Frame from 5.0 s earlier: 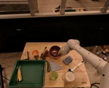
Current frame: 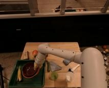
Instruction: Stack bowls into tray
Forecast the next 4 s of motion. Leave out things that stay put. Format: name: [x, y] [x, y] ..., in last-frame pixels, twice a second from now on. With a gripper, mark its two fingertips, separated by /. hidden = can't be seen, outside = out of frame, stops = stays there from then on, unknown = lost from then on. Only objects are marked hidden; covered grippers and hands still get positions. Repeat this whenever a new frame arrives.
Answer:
robot's right gripper: [36, 71]/[36, 71] [35, 71]/[35, 71] [35, 71]/[34, 71] [36, 71]/[32, 71] [39, 70]/[29, 72] [40, 70]/[28, 72] [40, 68]/[28, 71] [41, 65]/[28, 67] [43, 61]/[31, 60]

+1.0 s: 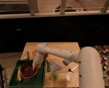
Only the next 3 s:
dark red bowl: [29, 70] [29, 70] [30, 71] [31, 71] stops
robot's right gripper: [35, 71]/[34, 71] [36, 71]/[32, 71] [39, 70]/[29, 72] [40, 70]/[28, 72] [40, 68]/[28, 71] [41, 65]/[28, 67] [43, 61]/[31, 60]

